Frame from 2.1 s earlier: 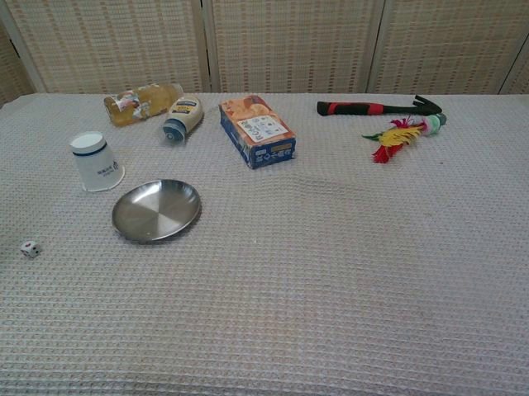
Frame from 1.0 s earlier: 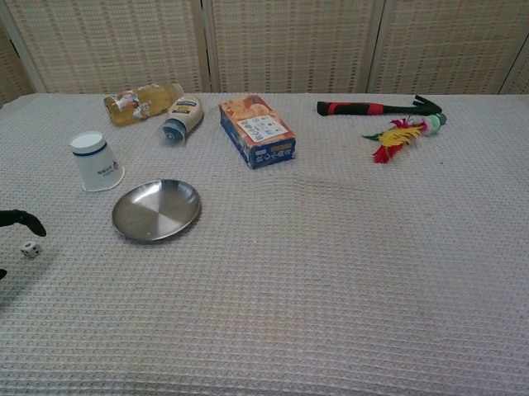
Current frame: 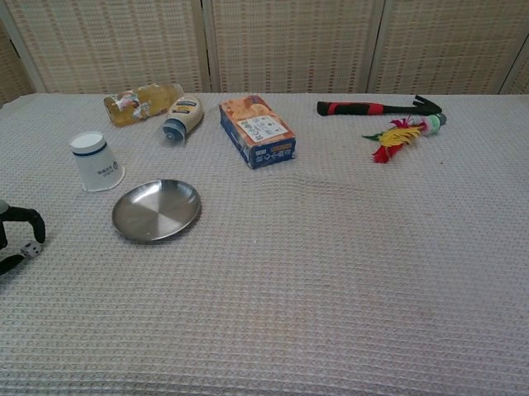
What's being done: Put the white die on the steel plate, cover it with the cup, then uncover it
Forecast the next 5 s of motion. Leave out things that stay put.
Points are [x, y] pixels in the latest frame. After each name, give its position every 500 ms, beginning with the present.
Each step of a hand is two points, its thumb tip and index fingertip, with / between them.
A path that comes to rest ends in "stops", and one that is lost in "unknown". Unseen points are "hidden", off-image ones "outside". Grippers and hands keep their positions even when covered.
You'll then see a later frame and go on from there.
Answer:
white die: [31, 249] [31, 247] [78, 219] [144, 196] [162, 212] stops
white paper cup: [97, 162] [97, 162] [97, 162] [97, 162] [97, 162] [97, 162] [97, 162] [97, 162] [98, 160] [112, 162] [133, 175]
grey and black robot hand: [21, 257]/[41, 241] [26, 253]/[38, 240] [73, 225]/[84, 213] [140, 202]/[150, 191] [139, 188]/[165, 150] [83, 158]/[105, 102] [76, 160]/[96, 122] [82, 159]/[101, 126] [87, 156]/[105, 130] [98, 158]/[117, 129] [115, 170]/[138, 139]

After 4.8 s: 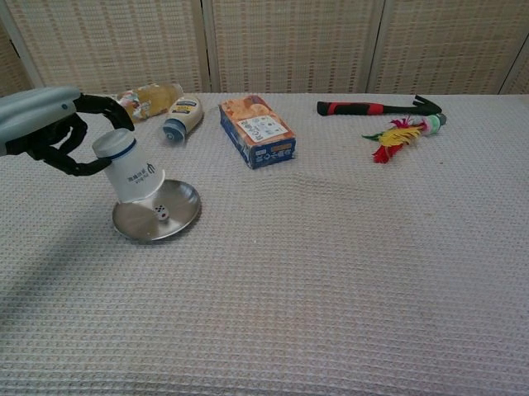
white die: [162, 212] hidden hidden hidden hidden hidden hidden hidden [110, 200] stops
white paper cup: [129, 167] [140, 188] [138, 190] [139, 197] [126, 188] [114, 182] [106, 178] [103, 176] [76, 163] [44, 193] [25, 207]
round steel plate: [156, 210] [156, 210] [147, 208] [142, 209] [134, 204] stops
grey and black robot hand: [110, 162]/[132, 130] [123, 183]/[146, 152] [124, 187]/[145, 157] [126, 193]/[148, 163] [116, 186]/[139, 157] [112, 183]/[134, 156] [108, 179]/[128, 151] [106, 171]/[126, 144] [74, 154]/[90, 127] [41, 184]/[55, 156] [11, 186]/[20, 151]

